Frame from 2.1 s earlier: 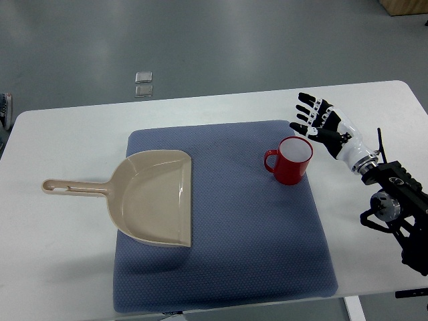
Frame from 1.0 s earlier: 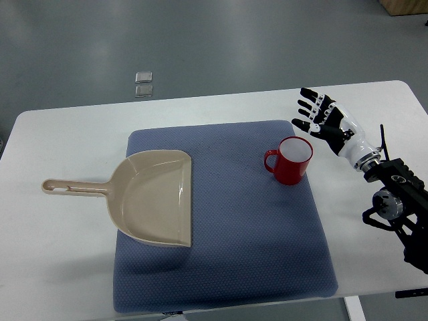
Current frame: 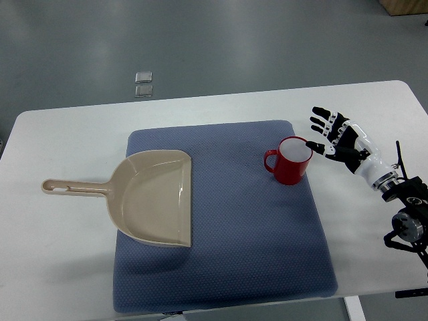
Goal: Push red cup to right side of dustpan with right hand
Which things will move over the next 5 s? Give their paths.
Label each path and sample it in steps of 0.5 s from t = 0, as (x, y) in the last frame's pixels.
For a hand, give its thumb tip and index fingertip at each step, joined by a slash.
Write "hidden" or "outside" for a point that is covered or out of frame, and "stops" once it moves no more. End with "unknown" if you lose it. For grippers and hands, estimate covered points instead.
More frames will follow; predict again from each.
red mug: (291, 160) (291, 160) (291, 160) (291, 160) (291, 160) (290, 161) (287, 163) (282, 164) (272, 167) (262, 170) (254, 172)
right robot hand: (306, 144)/(313, 110) (306, 157)/(310, 121) (302, 164)/(306, 127) (298, 169)/(303, 133) (292, 171)/(298, 134) (286, 173)/(292, 135) (279, 176)/(285, 139) (271, 176)/(278, 140) (262, 175)/(269, 140) (252, 179)/(258, 143) (244, 181)/(249, 145)

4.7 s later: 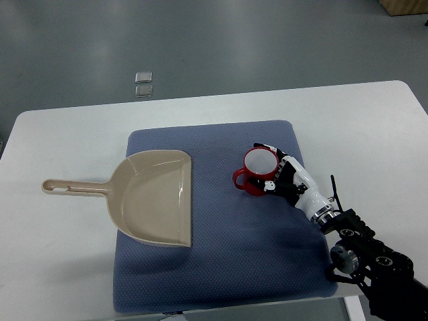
red mug: (258, 171) (252, 173) (245, 175) (239, 179) (230, 183) (221, 187) (213, 194) (206, 199) stops
right robot hand: (248, 180)/(253, 144) (242, 182)/(247, 146) (236, 184)/(240, 147) (229, 189)/(232, 152) (222, 194)/(222, 156) (214, 198)/(213, 159) (206, 207)/(202, 166) (199, 214)/(194, 172) (197, 217)/(191, 174) stops

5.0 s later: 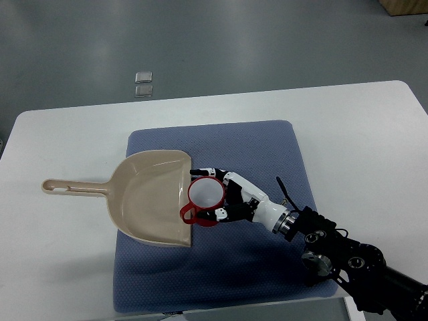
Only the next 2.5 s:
right robot hand: (196, 215)/(190, 172) (197, 214)/(190, 172) (198, 213)/(191, 171) (202, 211)/(194, 168) (210, 211)/(202, 168) (228, 205)/(220, 163)

